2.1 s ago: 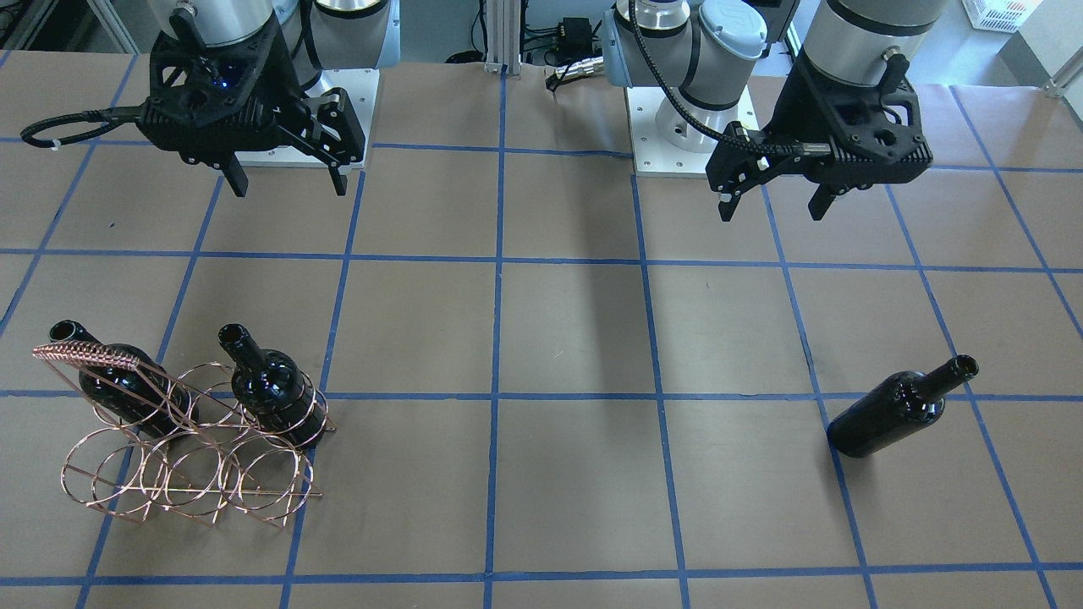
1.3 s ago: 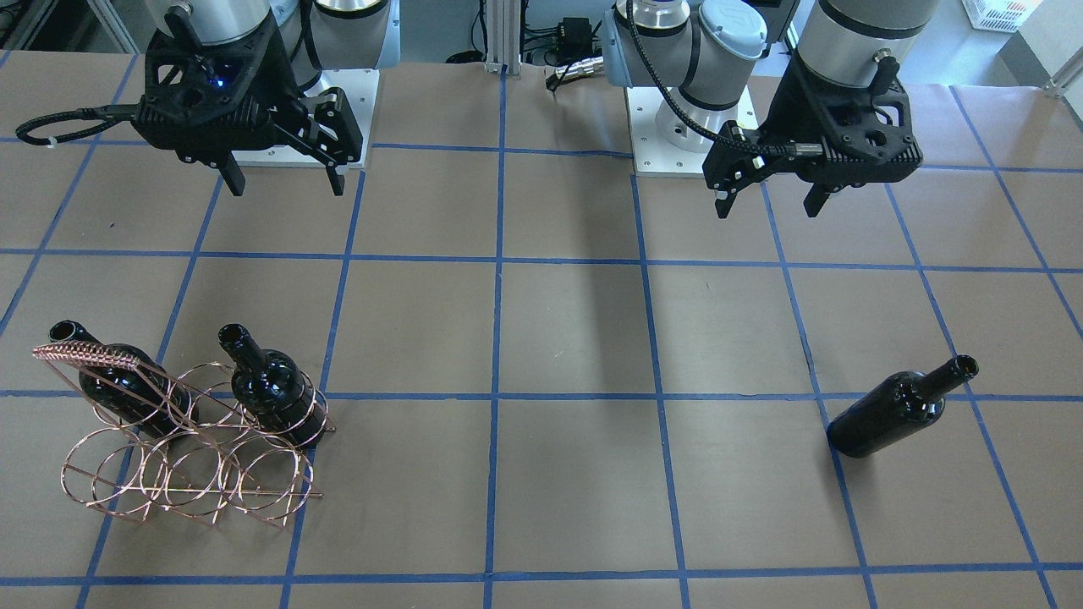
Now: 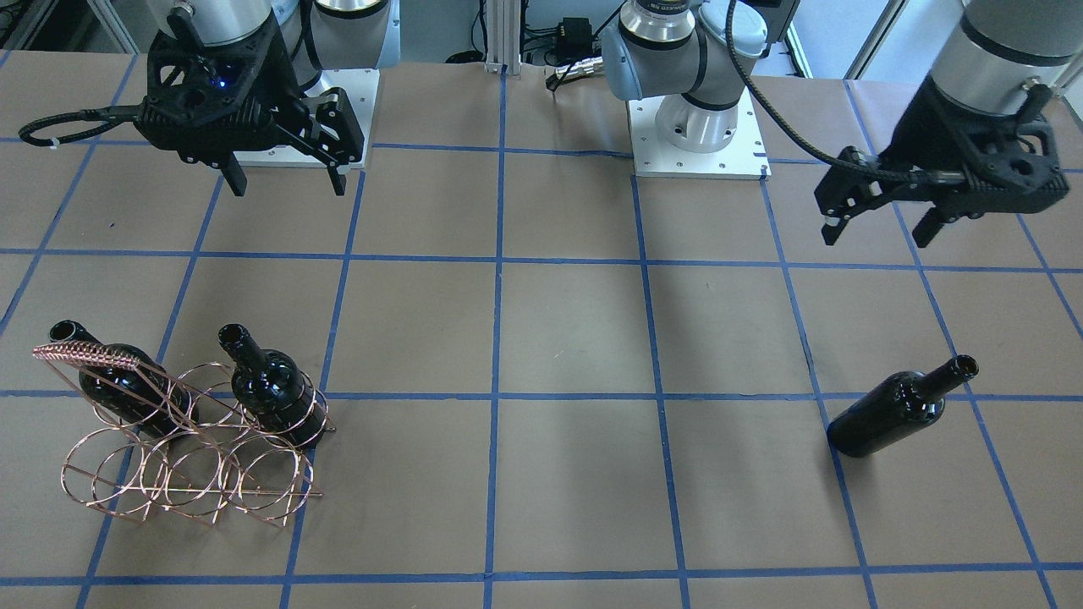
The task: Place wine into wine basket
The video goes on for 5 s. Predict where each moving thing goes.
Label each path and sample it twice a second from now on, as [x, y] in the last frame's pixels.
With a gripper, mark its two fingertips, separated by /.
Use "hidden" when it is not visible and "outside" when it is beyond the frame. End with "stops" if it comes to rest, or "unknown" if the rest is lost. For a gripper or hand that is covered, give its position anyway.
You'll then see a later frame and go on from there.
dark wine bottle: [895, 411] [895, 411] [895, 411] [895, 411] [895, 411] [895, 411] [894, 409] [894, 407] [868, 392] [810, 369] [706, 338]
robot's left gripper: [911, 242]/[827, 241] [990, 310]/[905, 308] [992, 353]/[918, 351] [985, 375]/[914, 374] [972, 383]/[906, 382] [956, 386]/[911, 386] [946, 385]/[920, 385] [946, 382]/[921, 382] [925, 357]/[899, 357] [822, 333]/[794, 333] [689, 304]/[662, 303]

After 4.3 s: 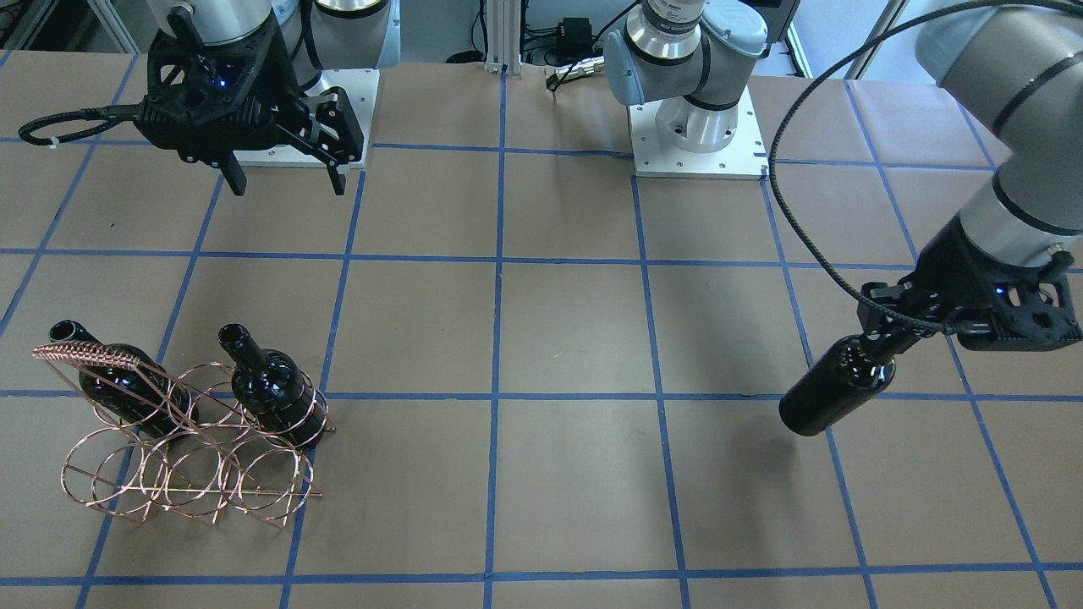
dark wine bottle: [843, 379] [739, 348] [635, 316] [549, 288] [538, 274] [529, 263] [527, 258] stops
robot's left gripper: [859, 340]/[832, 340] [728, 314]/[700, 313] [615, 283]/[588, 280] [561, 254]/[537, 250] [548, 243]/[524, 238] [549, 241]/[525, 237] [559, 236]/[513, 227] [584, 209]/[515, 199] [692, 218]/[614, 215] [819, 222]/[741, 225] [845, 219]/[769, 226]
robot's right gripper: [337, 194]/[244, 193] [337, 194]/[244, 193] [337, 194]/[244, 193] [337, 194]/[244, 193] [337, 194]/[244, 193] [337, 193]/[244, 193] [337, 193]/[244, 193] [337, 193]/[244, 193] [339, 193]/[246, 192] [409, 188]/[321, 183] [529, 208]/[452, 192]

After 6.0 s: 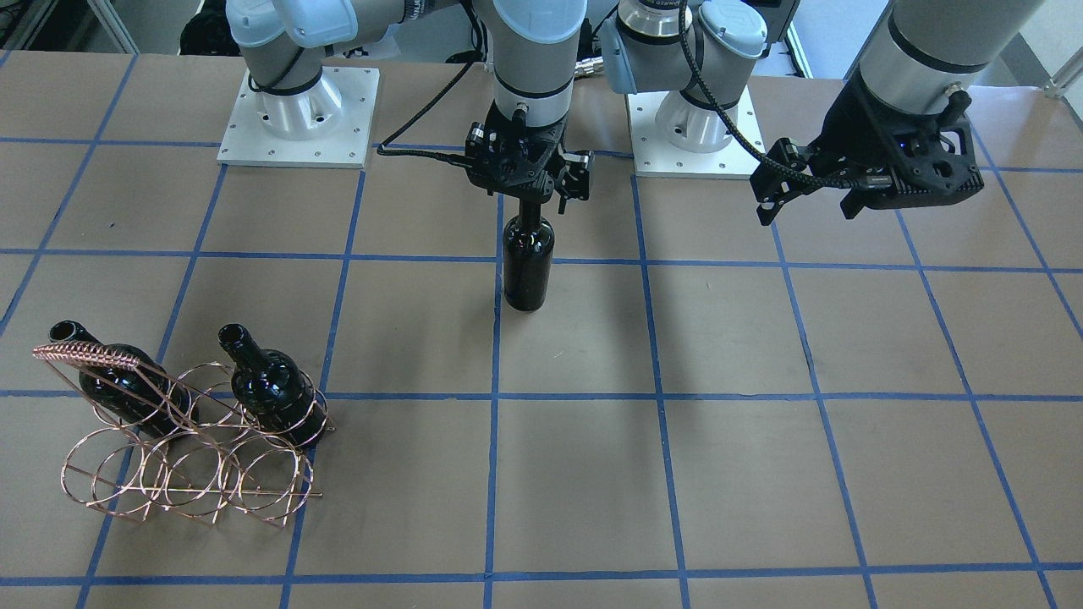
dark wine bottle: [525, 252] [526, 253] [528, 254] [518, 265] [453, 273] [358, 277] [291, 294] [225, 311] [159, 328] [160, 340] [170, 351]
robot's right gripper: [557, 211]/[493, 193] [554, 212]/[503, 199] [539, 212]/[517, 206] [535, 218]/[512, 211] [478, 232]/[452, 226] [361, 225]/[332, 221] [229, 207]/[197, 205] [138, 212]/[103, 209] [114, 254]/[77, 252] [120, 285]/[84, 284] [120, 294]/[84, 293]

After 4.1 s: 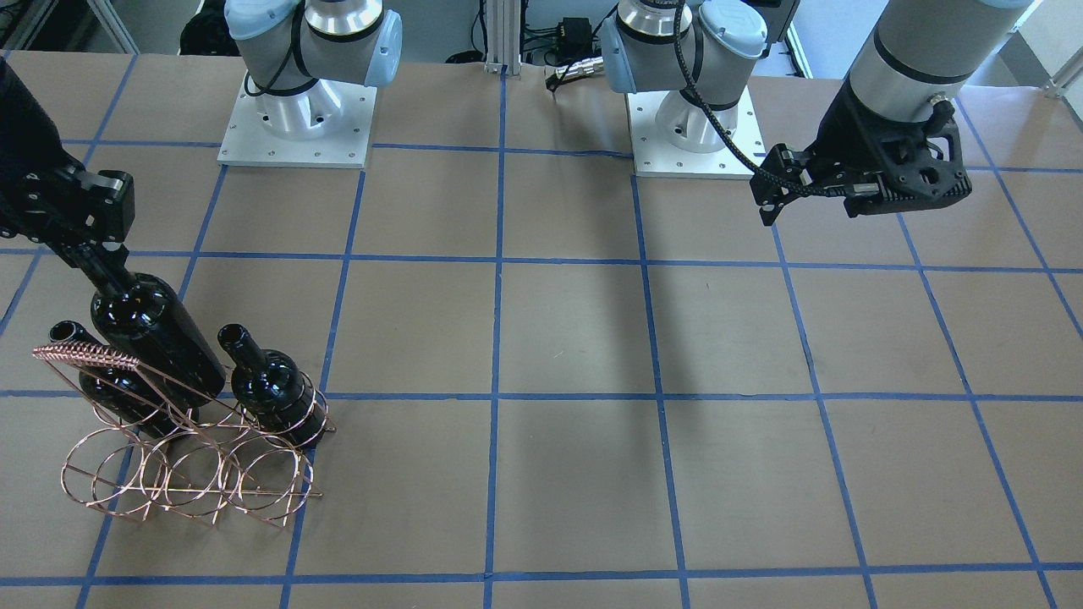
dark wine bottle: [151, 330] [161, 341] [171, 353] [182, 365] [193, 379] stops
robot's left gripper: [844, 212]/[767, 220] [845, 211]/[768, 220] [845, 212]/[768, 221] [837, 214]/[759, 221] [836, 212]/[758, 220] [833, 213]/[755, 221] [799, 216]/[718, 219] [793, 209]/[710, 212] stops
robot's right gripper: [113, 259]/[76, 257] [121, 288]/[85, 286] [122, 295]/[86, 294] [142, 311]/[109, 310] [161, 340]/[129, 339] [168, 344]/[133, 343] [169, 313]/[74, 314] [160, 186]/[53, 184] [186, 151]/[80, 148] [290, 161]/[192, 157] [302, 165]/[204, 161]

